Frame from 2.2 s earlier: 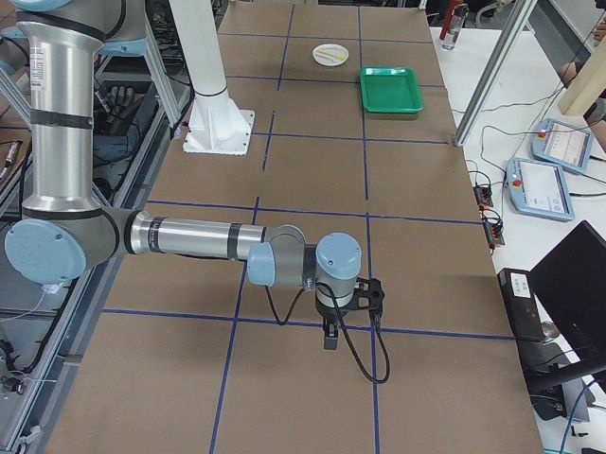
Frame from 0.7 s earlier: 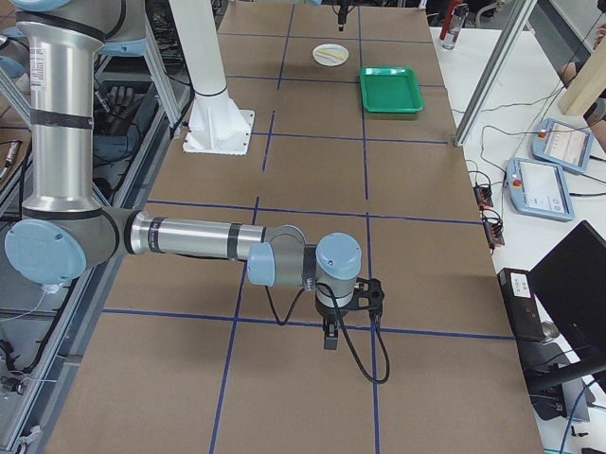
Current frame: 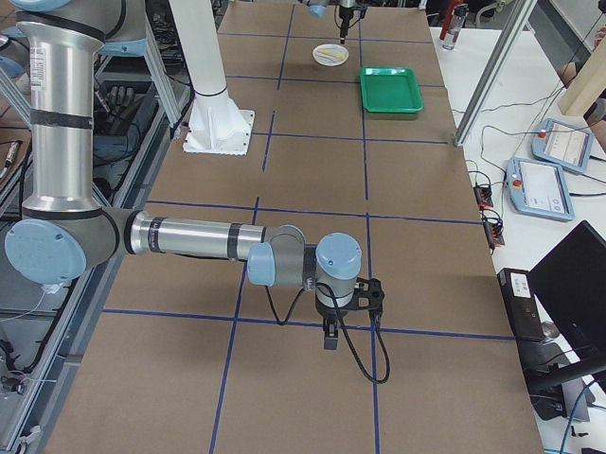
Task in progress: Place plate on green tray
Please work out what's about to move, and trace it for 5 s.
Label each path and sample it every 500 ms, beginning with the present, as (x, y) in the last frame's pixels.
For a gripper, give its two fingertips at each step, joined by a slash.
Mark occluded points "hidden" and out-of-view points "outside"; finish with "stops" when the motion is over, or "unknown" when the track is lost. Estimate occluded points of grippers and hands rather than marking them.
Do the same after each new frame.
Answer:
white plate with yellow utensil: (330, 55) (330, 55) (330, 55) (330, 55) (330, 55) (329, 56) (328, 57) (338, 51) (348, 46) (366, 59) (379, 71)
right gripper: (342, 43)/(343, 41) (340, 47)/(342, 44) (339, 49)/(341, 46) (339, 51)/(341, 48) (337, 50)/(339, 47) (335, 49)/(336, 46) (333, 47)/(333, 45) (342, 42)/(342, 40) (351, 36)/(351, 34) (366, 49)/(365, 48) (377, 61)/(376, 59)

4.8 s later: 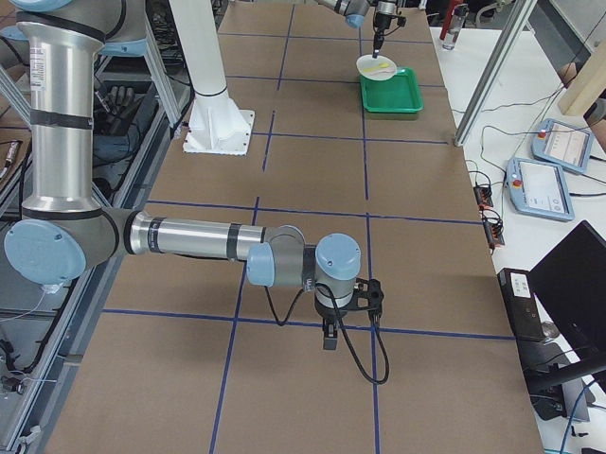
white plate with yellow utensil: (376, 67) (384, 75) (392, 83) (392, 87) stops
right gripper: (375, 58)/(374, 56) (380, 66)/(379, 64) (384, 74)/(383, 72) (385, 72)/(381, 69) (386, 67)/(378, 63) (384, 43)/(379, 40) (381, 18)/(379, 16) outside outside outside outside

